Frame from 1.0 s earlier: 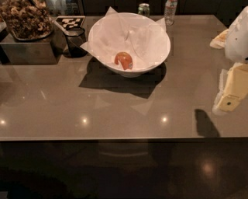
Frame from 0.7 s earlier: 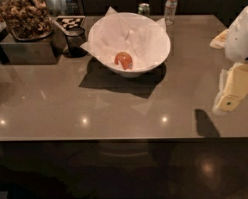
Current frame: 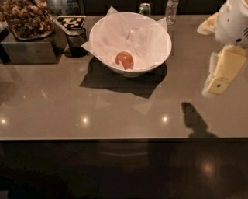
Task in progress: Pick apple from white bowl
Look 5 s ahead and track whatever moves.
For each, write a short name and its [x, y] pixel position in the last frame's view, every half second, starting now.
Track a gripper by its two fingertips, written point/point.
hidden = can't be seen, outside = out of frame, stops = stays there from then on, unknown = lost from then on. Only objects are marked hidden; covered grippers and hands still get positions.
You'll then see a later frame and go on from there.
robot gripper: [207, 95]/[199, 31] [197, 84]/[190, 23] [187, 72]/[182, 15] [178, 63]/[174, 11] [169, 61]/[168, 16] [166, 58]/[167, 24] [164, 54]/[166, 31] [159, 56]/[160, 27] [153, 56]/[153, 26] [147, 54]/[145, 27] [141, 54]/[138, 28]

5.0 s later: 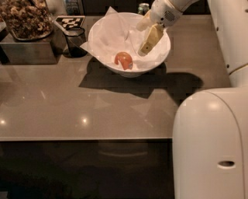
robot gripper: [141, 54]/[138, 28] [136, 54]/[132, 30] [132, 54]/[129, 30] [129, 55]/[126, 32] [127, 58]/[125, 35] [125, 61]/[123, 39] [124, 65]/[122, 43] [125, 69]/[121, 47] [125, 70]/[121, 52] [124, 70]/[121, 53] [125, 69]/[124, 52]

